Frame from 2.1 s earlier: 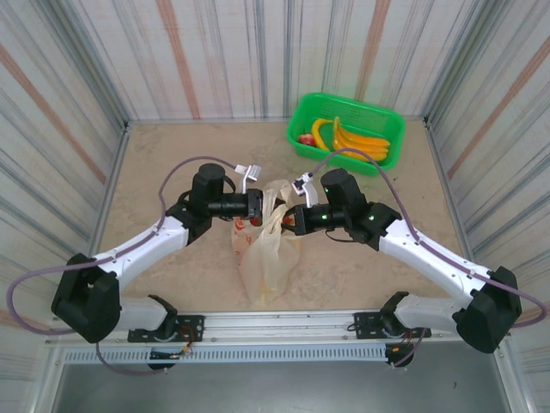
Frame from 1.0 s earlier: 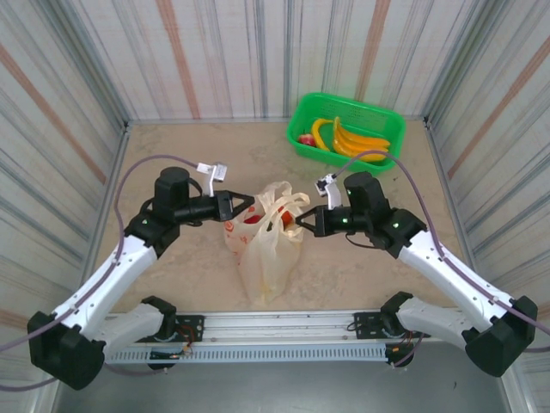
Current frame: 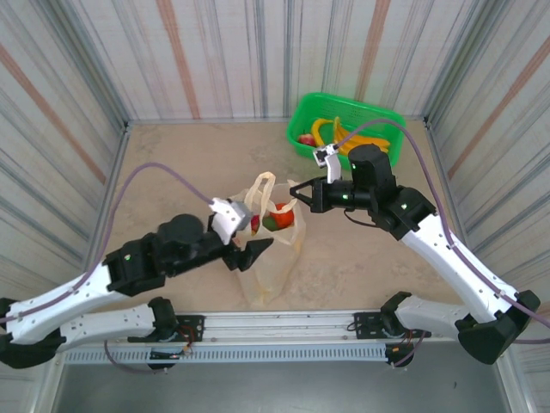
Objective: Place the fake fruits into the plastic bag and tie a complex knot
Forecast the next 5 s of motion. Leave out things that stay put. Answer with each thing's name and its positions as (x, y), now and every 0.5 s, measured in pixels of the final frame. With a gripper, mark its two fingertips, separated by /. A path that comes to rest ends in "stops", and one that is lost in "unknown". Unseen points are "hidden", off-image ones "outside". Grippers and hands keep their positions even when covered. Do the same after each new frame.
translucent plastic bag of fruit: (269, 239) (270, 240) (266, 235) (249, 217) (251, 225) (251, 225) (254, 223) (258, 226) stops
robot's left gripper: (251, 217)/(270, 239) (245, 215)/(272, 232) (256, 200)/(256, 200) (239, 184)/(239, 184) (237, 199)/(237, 199) (236, 200)/(236, 200) (237, 199)/(237, 199) (255, 191)/(256, 192) (248, 194)/(248, 194) stops
robot's right gripper: (292, 192)/(292, 192) (291, 192)/(291, 192) (299, 191)/(299, 191) (296, 206)/(309, 196) (286, 233)/(292, 198) (268, 210)/(267, 175) (252, 193)/(252, 193) (253, 195)/(253, 195) (270, 215)/(271, 180) (284, 213)/(280, 184) (270, 208)/(269, 185)

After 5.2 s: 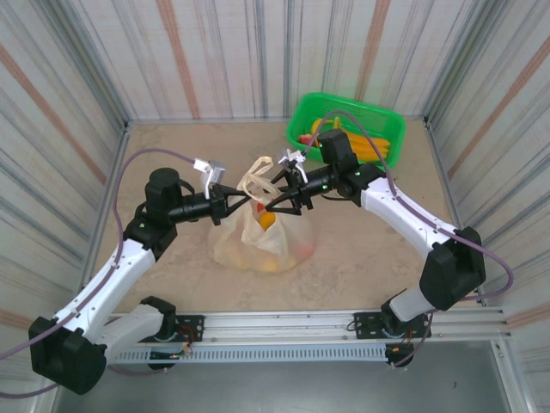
robot's left gripper: (251, 196)/(251, 196) (250, 195)/(250, 195) (257, 201)/(257, 201) (257, 198)/(261, 206) (258, 194)/(266, 202) (264, 190)/(268, 194) (260, 195)/(260, 195) (260, 199)/(260, 200) (262, 203)/(264, 208) (257, 195)/(258, 196) (255, 195)/(257, 198)
robot's right gripper: (267, 209)/(265, 191) (267, 201)/(267, 201) (260, 199)/(260, 199) (258, 196)/(258, 196) (257, 193)/(257, 193) (250, 202)/(250, 202) (255, 212)/(261, 194) (272, 190)/(281, 171) (258, 179)/(267, 166) (265, 221)/(278, 195) (259, 210)/(265, 200)

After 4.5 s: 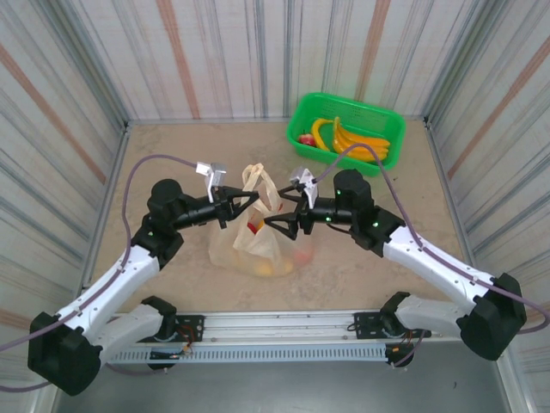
robot's left gripper: (257, 195)/(258, 196) (255, 195)/(257, 198) (245, 190)/(249, 193) (246, 191)/(252, 196) (239, 200)/(248, 209) (239, 204)/(250, 212) (245, 206)/(247, 209) (247, 206)/(247, 206) (259, 223)/(259, 223) (259, 226)/(259, 226) (253, 219)/(254, 219)
robot's right gripper: (266, 220)/(278, 195) (259, 211)/(265, 200) (272, 201)/(272, 201) (271, 203)/(271, 203) (257, 210)/(257, 210) (241, 221)/(241, 221) (241, 216)/(241, 215) (251, 231)/(256, 208) (247, 187)/(251, 174) (231, 193)/(231, 192) (263, 196)/(263, 196)

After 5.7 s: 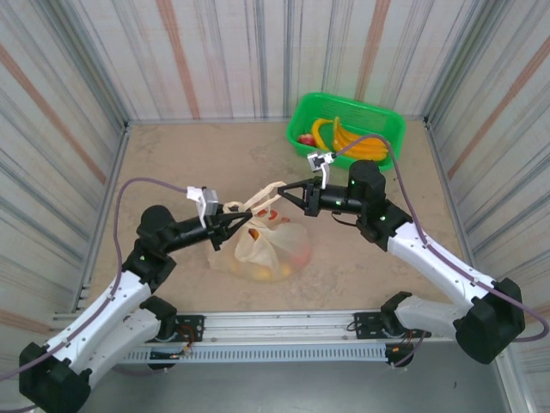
robot's left gripper: (249, 211)/(251, 215) (250, 208)/(250, 209) (256, 203)/(260, 213) (253, 191)/(262, 205) (265, 204)/(265, 204) (269, 211)/(269, 211) (265, 202)/(266, 207) (263, 197)/(270, 213) (268, 194)/(275, 209) (273, 190)/(282, 211) (270, 183)/(281, 202)
robot's right gripper: (279, 191)/(279, 191) (284, 192)/(284, 192) (275, 177)/(275, 177) (270, 177)/(270, 177) (277, 183)/(278, 183) (274, 187)/(280, 180) (280, 180)/(281, 180) (284, 177)/(284, 177) (287, 180)/(287, 180) (288, 180)/(288, 180) (281, 174)/(281, 174)

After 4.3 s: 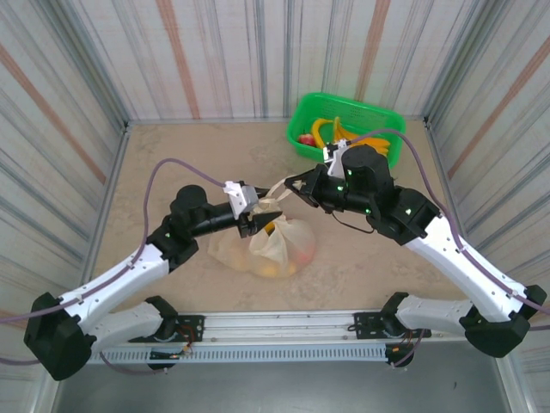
robot's left gripper: (273, 193)/(281, 213) (268, 182)/(279, 204) (275, 188)/(277, 192) (274, 199)/(274, 200) (272, 200)/(276, 210) (278, 198)/(278, 198) (272, 198)/(272, 198) (271, 203)/(271, 203) (262, 198)/(264, 202) (262, 198)/(268, 213) (267, 200)/(268, 202)
robot's right gripper: (287, 183)/(287, 183) (285, 174)/(285, 174) (279, 175)/(279, 175) (284, 186)/(284, 186) (288, 177)/(288, 177) (284, 177)/(286, 179) (294, 222)/(304, 208) (265, 223)/(273, 205) (268, 204)/(268, 204) (268, 212)/(268, 212) (268, 217)/(268, 217)

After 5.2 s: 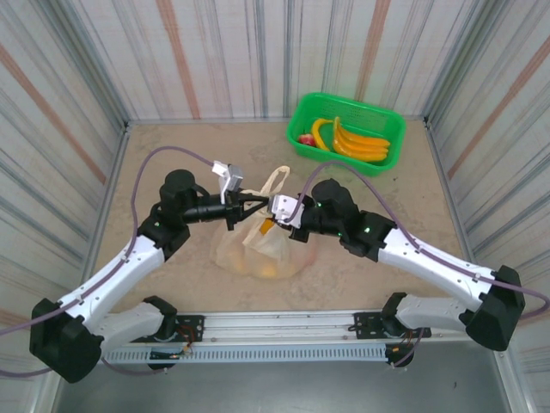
robot's left gripper: (268, 201)/(268, 201) (267, 202)/(267, 202) (266, 203)/(266, 203) (269, 206)/(269, 206) (268, 209)/(268, 209) (264, 206)/(266, 210) (260, 199)/(269, 212) (255, 199)/(265, 212) (251, 198)/(262, 214) (261, 201)/(272, 218) (269, 210)/(269, 210)
robot's right gripper: (269, 218)/(271, 211) (279, 182)/(292, 160) (277, 174)/(277, 174) (281, 220)/(281, 220) (264, 239)/(264, 239) (262, 248)/(262, 248) (265, 239)/(265, 239) (269, 236)/(269, 236) (271, 234)/(271, 234) (266, 237)/(266, 237) (265, 235)/(265, 235)

